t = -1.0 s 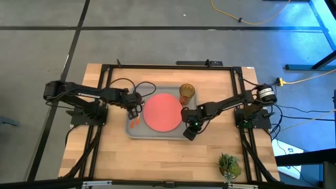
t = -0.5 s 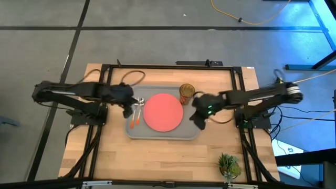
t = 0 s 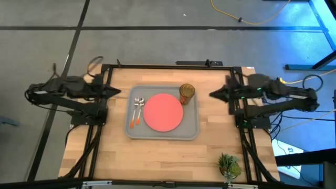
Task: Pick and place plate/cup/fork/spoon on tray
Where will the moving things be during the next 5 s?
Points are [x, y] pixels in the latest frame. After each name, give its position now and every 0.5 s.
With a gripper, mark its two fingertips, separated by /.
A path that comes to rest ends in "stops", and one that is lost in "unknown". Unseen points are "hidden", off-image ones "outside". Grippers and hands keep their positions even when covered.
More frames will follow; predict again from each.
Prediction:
robot's left gripper: [123, 92]/[123, 92] [101, 86]/[101, 86] [98, 88]/[98, 88] [109, 90]/[109, 90] [126, 98]/[126, 98] [133, 103]/[133, 103] [133, 109]/[133, 109] stops
robot's right gripper: [209, 95]/[209, 95] [233, 88]/[233, 88] [236, 92]/[236, 92] [223, 97]/[223, 97] [213, 103]/[213, 103] [211, 106]/[211, 106] stops

